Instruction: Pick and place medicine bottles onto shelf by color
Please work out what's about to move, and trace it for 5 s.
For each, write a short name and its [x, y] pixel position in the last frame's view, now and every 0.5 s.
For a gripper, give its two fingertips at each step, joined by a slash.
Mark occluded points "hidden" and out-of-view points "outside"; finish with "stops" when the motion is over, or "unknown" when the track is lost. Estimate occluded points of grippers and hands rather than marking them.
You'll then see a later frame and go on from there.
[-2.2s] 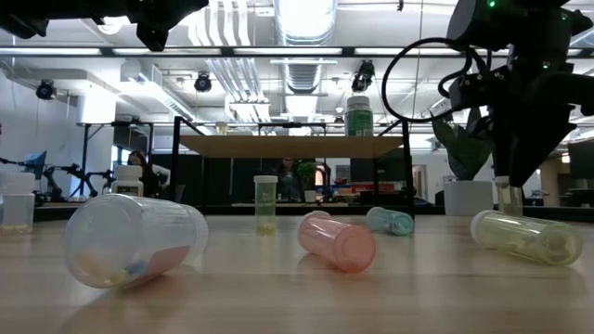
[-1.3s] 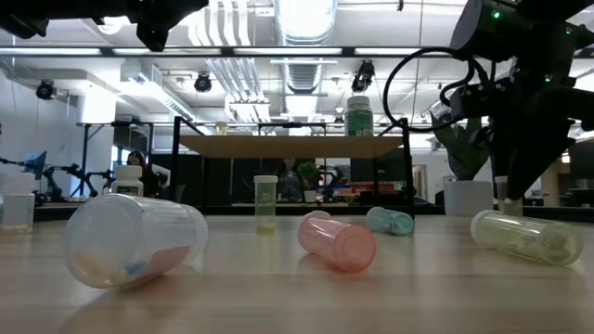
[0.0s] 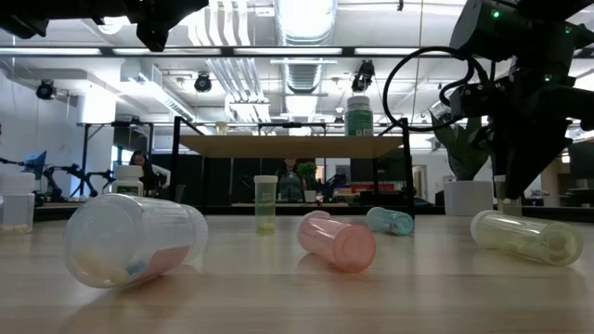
small yellow pill vial with white cap: [509, 202] [471, 164] [392, 135] [321, 100] [285, 91] [266, 89] [266, 105] [277, 116] [299, 121] [306, 123] [312, 126]
robot's left gripper: outside outside outside [206, 6]/outside [204, 6]/outside [204, 15]/outside [203, 32]/[199, 17] [203, 37]/[199, 22] stops
robot's right gripper: [507, 199]/[499, 200] [466, 158]/[459, 161] [387, 123]/[383, 127] [318, 82]/[317, 87] [282, 78]/[282, 82] [267, 75]/[268, 79] [261, 97]/[262, 100] [276, 107]/[277, 110] [307, 113]/[308, 115] [319, 122]/[320, 124] [313, 120]/[314, 122]

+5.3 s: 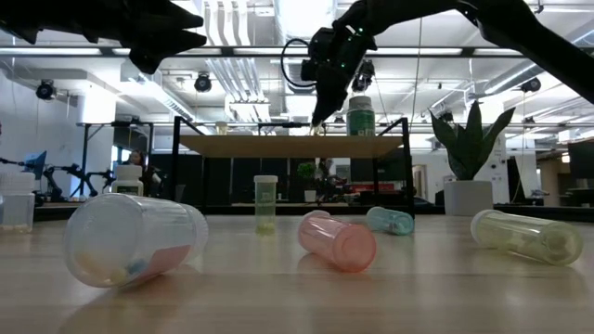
robot's left gripper: [203, 37]/[200, 21] [203, 36]/[200, 21] [203, 36]/[200, 20] [203, 36]/[200, 21] [203, 37]/[200, 21] [203, 40]/[200, 25] [210, 53]/[208, 39] [222, 61]/[221, 46] [253, 125]/[252, 116] [268, 163]/[269, 154] [266, 178]/[269, 173]
robot's right gripper: [314, 122]/[314, 124] [313, 131]/[314, 132] [311, 129]/[313, 132] [310, 113]/[312, 117] [314, 72]/[316, 81] [326, 44]/[322, 60] [356, 13]/[349, 32] [390, 0]/[381, 17] [389, 10]/[379, 26] [382, 15]/[373, 31] [382, 17]/[373, 33]

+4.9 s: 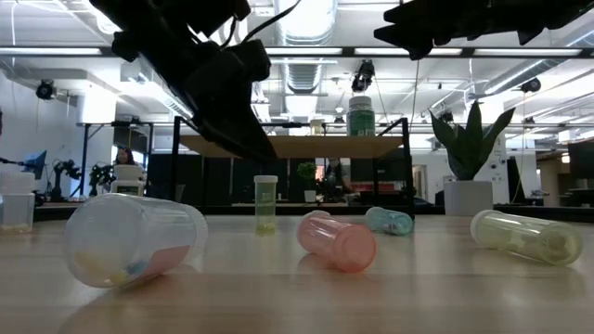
robot's left gripper: [269, 166]/[272, 160] [272, 195]/[276, 193] [272, 197]/[275, 197] [273, 195]/[275, 194] [272, 196]/[275, 194] [272, 196]/[275, 195] [271, 197]/[274, 196] [265, 206]/[267, 205] [266, 208]/[270, 207] [267, 217]/[270, 217] [270, 215]/[272, 215]

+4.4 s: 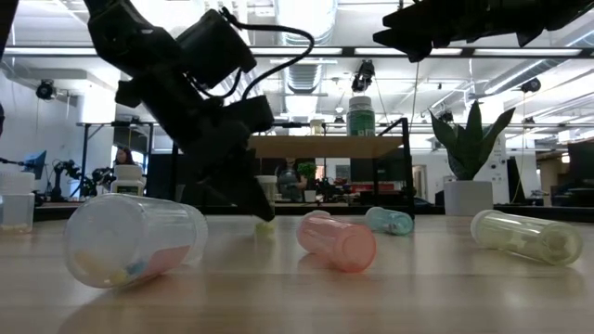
small yellow pill vial with white cap: [265, 204] [264, 202] [262, 194] [252, 159] [231, 107] [222, 99] [221, 110] [219, 122] [218, 128] stops
robot's left gripper: [268, 216]/[271, 216] [270, 215]/[272, 215] [268, 189]/[269, 187] [259, 159]/[261, 157] [228, 99]/[232, 97] [221, 100]/[226, 99] [224, 130]/[229, 129] [218, 125]/[223, 125] [216, 133]/[221, 133] [215, 132]/[222, 132] [212, 122]/[219, 121]

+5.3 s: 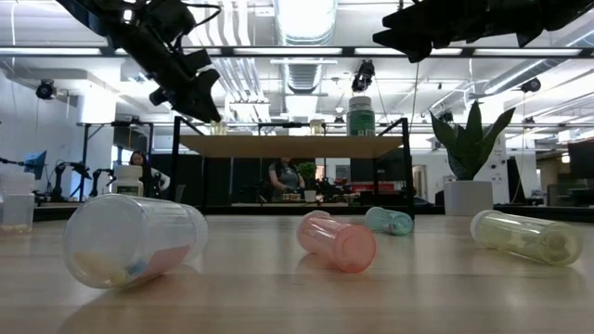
robot's left gripper: [209, 120]/[217, 119] [203, 117]/[211, 116] [188, 95]/[195, 92] [171, 101]/[177, 97] [161, 104]/[168, 100] [163, 110]/[169, 105] [162, 111]/[169, 106] [159, 108]/[165, 104] [145, 123]/[152, 122] [133, 143]/[146, 146] [133, 150]/[149, 152]

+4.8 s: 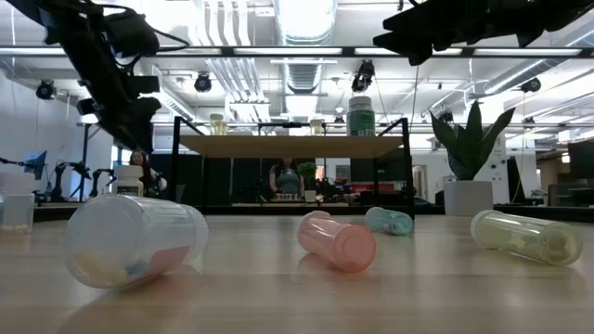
white aspirin bottle: [127, 195] [126, 195] [124, 195] [122, 192] [117, 186] [115, 166] [125, 139] [126, 129] [155, 108] [183, 87] [206, 68]
robot's left gripper: [135, 147]/[148, 150] [122, 159]/[140, 161] [120, 171]/[140, 175] [119, 179]/[134, 182] [118, 173]/[131, 173] [120, 156]/[131, 151] [131, 130]/[139, 122] [137, 121]/[142, 109] [163, 97]/[165, 79] [191, 81]/[190, 62] [217, 60]/[215, 40]

